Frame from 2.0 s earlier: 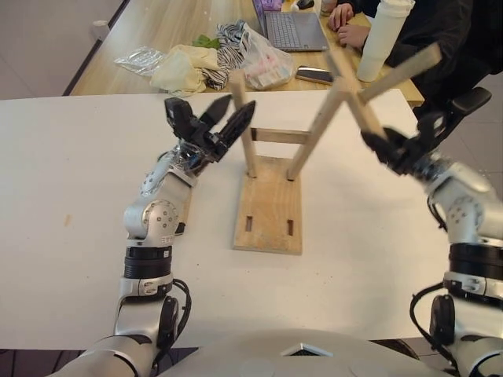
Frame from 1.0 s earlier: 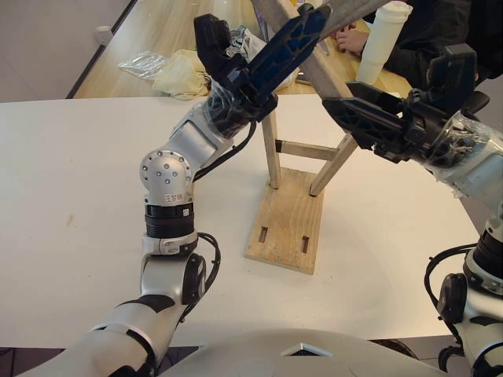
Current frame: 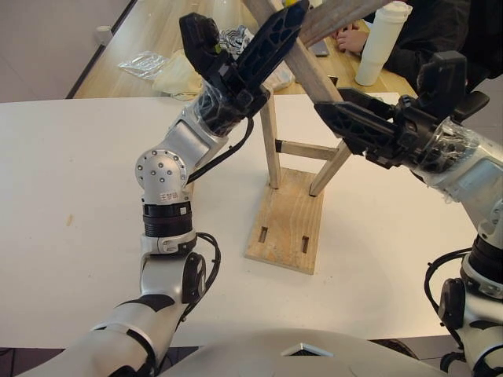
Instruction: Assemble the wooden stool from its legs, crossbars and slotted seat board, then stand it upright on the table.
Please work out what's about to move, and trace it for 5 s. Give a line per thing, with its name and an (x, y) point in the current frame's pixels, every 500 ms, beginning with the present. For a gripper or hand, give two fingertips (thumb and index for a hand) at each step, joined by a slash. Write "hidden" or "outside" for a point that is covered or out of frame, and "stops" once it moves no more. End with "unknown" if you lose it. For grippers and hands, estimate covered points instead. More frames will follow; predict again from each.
slotted wooden seat board: (286, 218) (286, 218) (286, 218) (286, 218) (286, 218) (286, 218) (286, 218) (286, 218) (286, 218) (285, 207) (284, 194)
H-shaped wooden leg frame: (310, 146) (310, 146) (310, 146) (310, 146) (310, 146) (309, 146) (309, 147) (309, 148) (309, 148) (304, 137) (298, 124)
wooden leg with crossbar: (306, 46) (275, 83) (271, 137) (269, 175) (271, 189) (272, 200) (272, 207) (269, 210) (266, 211) (264, 199) (263, 184)
left gripper: (308, 1)/(296, 2) (276, 75)/(272, 68) (273, 137)/(270, 124) (273, 180)/(271, 162) (275, 196)/(273, 176) (275, 209)/(275, 187) (274, 218)/(275, 194) (271, 223)/(272, 198) (267, 224)/(267, 201) (255, 216)/(246, 198) (240, 205)/(219, 194)
right gripper: (314, 106)/(336, 90) (332, 150)/(346, 132) (347, 159)/(361, 145) (354, 164)/(368, 153) (350, 163)/(364, 151) (348, 163)/(362, 150) (348, 163)/(362, 151) (348, 165)/(362, 154) (348, 170)/(362, 158) (351, 170)/(366, 159) (354, 168)/(370, 159)

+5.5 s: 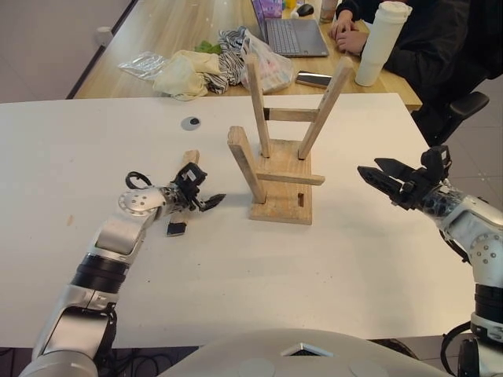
single wooden leg: (184, 194) (199, 141) (213, 88) (228, 35) (247, 53) (266, 71) (297, 84) (329, 98) (364, 123) (355, 150) (348, 159)
left gripper: (226, 195)/(193, 191) (232, 133)/(204, 129) (238, 71)/(215, 67) (244, 9)/(226, 6) (260, 53)/(247, 43) (276, 97)/(267, 80) (255, 101)/(244, 84) (233, 105)/(221, 88) (222, 109)/(208, 95) (224, 109)/(209, 98) (227, 112)/(213, 101)
right gripper: (358, 167)/(374, 159) (348, 117)/(366, 113) (338, 67)/(358, 67) (328, 16)/(350, 20) (284, 30)/(301, 29) (240, 44)/(251, 38) (277, 66)/(292, 59) (315, 88)/(332, 80) (355, 113)/(366, 108) (350, 138)/(358, 132) (340, 153)/(348, 144)
hand on the left: (347, 29)/(339, 35) (347, 28)/(339, 34) (347, 26)/(339, 32) (347, 25)/(339, 31) (330, 18)/(319, 18) (313, 10)/(300, 6) (331, 13)/(320, 11) (348, 17)/(340, 17) (353, 28)/(340, 27) (354, 22)/(344, 20) (354, 30)/(339, 33)

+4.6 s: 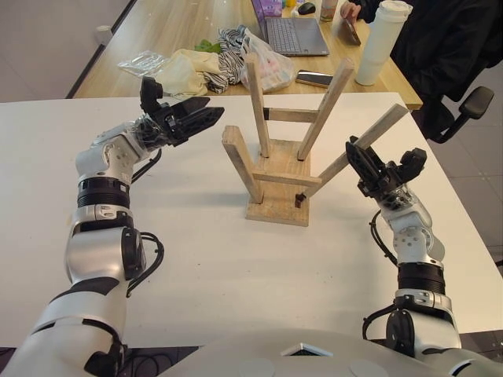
slotted wooden seat board: (280, 181) (277, 176) (273, 169) (271, 166) (268, 165) (266, 164) stops
H-shaped wooden leg frame: (292, 112) (288, 107) (283, 101) (280, 98) (276, 96) (274, 96) stops
wooden leg with crossbar: (259, 169) (255, 163) (252, 155) (250, 151) (244, 150) (241, 149) stops
single wooden leg: (351, 155) (347, 160) (340, 156) (329, 151) (322, 147) (318, 145) (315, 143) (314, 142) (312, 142) (309, 145) (306, 145)
dark smartphone: (351, 32) (348, 40) (348, 40) (347, 40) (347, 39) (346, 39) (344, 39) stops
left gripper: (225, 109)/(210, 98) (228, 112)/(214, 101) (225, 124)/(212, 111) (220, 119)/(206, 107) (199, 63)/(185, 51) (220, 81)/(212, 67) (269, 150)/(272, 129) (276, 160)/(282, 142) (274, 156)/(279, 143) stops
right gripper: (347, 143)/(354, 137) (339, 156)/(347, 146) (328, 159)/(333, 144) (315, 162)/(318, 144) (308, 158)/(310, 140) (304, 156)/(306, 138) (302, 154)/(304, 137) (300, 154)/(302, 136) (298, 153)/(300, 136) (294, 157)/(296, 140) (291, 158)/(294, 140)
hand on the left: (354, 20)/(345, 18) (354, 33)/(337, 36) (353, 33)/(333, 36) (353, 33)/(332, 36) (359, 33)/(337, 38) (357, 34)/(336, 39) (352, 34)/(331, 38) stops

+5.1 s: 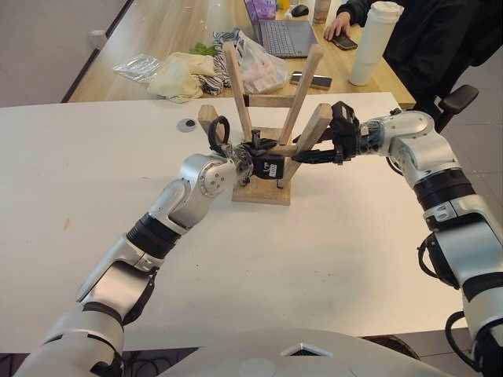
slotted wooden seat board: (263, 164) (258, 167) (257, 163) (253, 159) (263, 165) (270, 171) (273, 173) (275, 176) (277, 179) (273, 187) (246, 181)
H-shaped wooden leg frame: (270, 97) (265, 101) (265, 98) (260, 94) (271, 99) (286, 106) (301, 112) (316, 118) (321, 121) (311, 128) (280, 128)
wooden leg with crossbar: (238, 146) (233, 148) (233, 141) (226, 137) (226, 146) (228, 148) (231, 143) (233, 139) (234, 138) (228, 141) (202, 133)
single wooden leg: (305, 145) (298, 147) (292, 144) (286, 140) (288, 158) (280, 158) (263, 142) (246, 126) (238, 120) (225, 130) (206, 151)
dark smartphone: (341, 42) (336, 47) (336, 47) (336, 43) (347, 37) (351, 36) (349, 37) stops
left gripper: (273, 153)/(277, 143) (268, 155)/(272, 145) (267, 150)/(271, 142) (271, 157)/(276, 142) outside outside outside (231, 195)/(221, 180) (246, 187)/(235, 173) (240, 180)/(233, 171) (201, 144)/(197, 142)
right gripper: (291, 158)/(293, 141) (284, 159)/(287, 142) (279, 156)/(282, 141) (276, 152)/(278, 137) (280, 180)/(285, 160) (293, 195)/(300, 174) (310, 196)/(319, 176) (327, 196)/(338, 179) (311, 192)/(324, 177) (310, 170)/(323, 161) (321, 128)/(330, 125)
hand on the left: (348, 35)/(329, 39) (342, 41)/(323, 46) (343, 41)/(323, 46) (342, 36)/(322, 42) (353, 31)/(336, 33) (358, 29)/(340, 30) (355, 30)/(336, 32) (352, 30)/(331, 35) stops

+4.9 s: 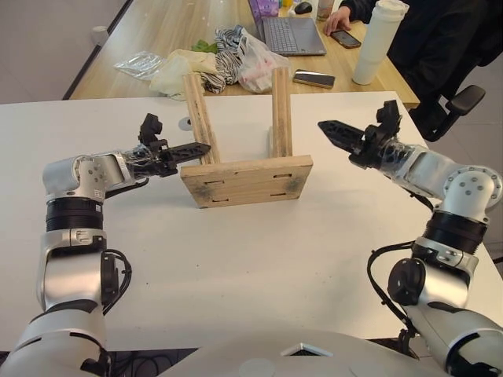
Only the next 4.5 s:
slotted wooden seat board: (247, 181) (246, 180) (249, 171) (260, 125) (264, 86) (257, 57) (252, 35) stops
H-shaped wooden leg frame: (281, 128) (277, 126) (282, 123) (292, 108) (296, 95) (288, 86) (282, 79) stops
wooden leg with crossbar: (204, 133) (199, 133) (205, 129) (219, 112) (227, 100) (224, 97) stops
single wooden leg: (207, 152) (204, 150) (206, 150) hidden hidden hidden (214, 85) stops
left gripper: (211, 148)/(207, 145) (175, 149)/(169, 144) (189, 200)/(180, 185) (201, 149)/(193, 143) (201, 110)/(192, 111) (183, 90)/(171, 97) (176, 81)/(158, 90) (209, 117)/(180, 118) (218, 119)/(189, 119) (215, 119)/(187, 119)
right gripper: (318, 124)/(328, 121) (322, 151)/(330, 146) (300, 186)/(311, 166) (314, 140)/(323, 131) (328, 102)/(338, 103) (343, 78)/(356, 85) (353, 71)/(372, 81) (344, 136)/(376, 137) (340, 134)/(373, 135) (352, 99)/(391, 97)
hand on the left: (349, 28)/(328, 35) (353, 30)/(332, 34) (355, 31)/(335, 35) (356, 29)/(336, 33) (358, 27)/(340, 29) (365, 22)/(350, 23) (368, 22)/(356, 21) (362, 35)/(343, 38) (337, 6)/(325, 4) (312, 11)/(299, 7)

